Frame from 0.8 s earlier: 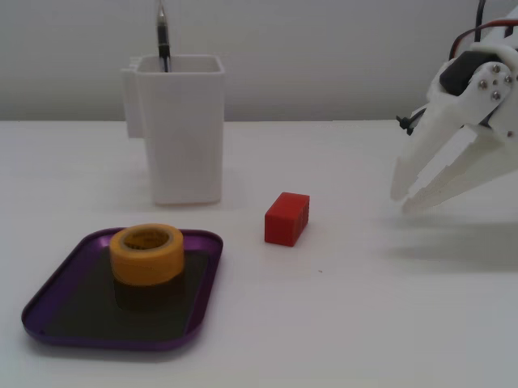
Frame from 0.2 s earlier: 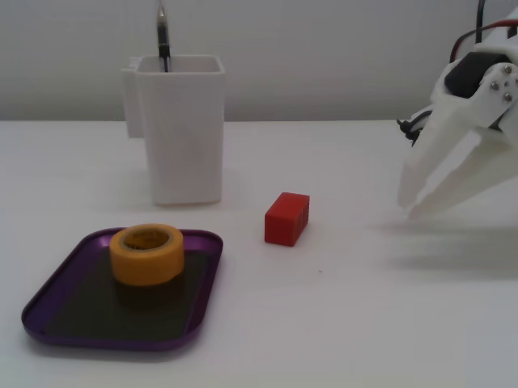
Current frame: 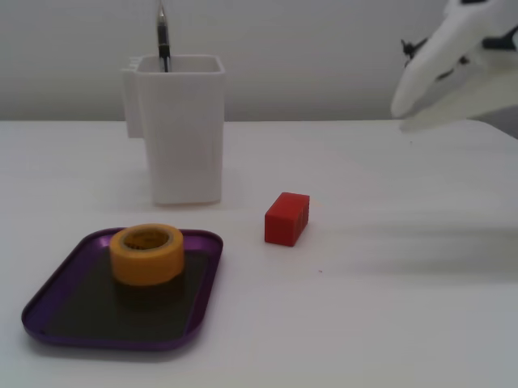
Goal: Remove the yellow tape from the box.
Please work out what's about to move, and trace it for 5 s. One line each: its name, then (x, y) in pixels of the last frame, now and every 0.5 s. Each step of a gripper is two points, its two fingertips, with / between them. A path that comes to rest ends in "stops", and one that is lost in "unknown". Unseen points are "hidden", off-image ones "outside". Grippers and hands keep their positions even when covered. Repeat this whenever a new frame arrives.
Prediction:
yellow tape roll: (147, 255) (147, 255) (147, 255) (151, 252) (155, 250) (148, 210) (244, 105) (279, 169) (297, 213) (315, 257) (329, 293)
white robot gripper: (396, 114)/(402, 129) (282, 156)/(308, 168) (159, 222)/(226, 235) (166, 232)/(214, 245) (173, 242)/(202, 254) (166, 208)/(190, 221) (264, 101)/(287, 120) (299, 165)/(320, 186) (312, 203)/(339, 217) (326, 241)/(357, 249) (331, 272)/(378, 275)

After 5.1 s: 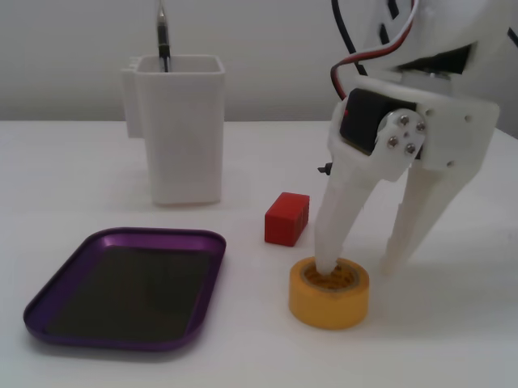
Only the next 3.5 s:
white robot gripper: (325, 272)/(384, 276) (341, 25)/(397, 91) (352, 124)/(396, 174) (357, 163)/(400, 205) (384, 189)/(401, 209) (390, 195)/(400, 209) stops

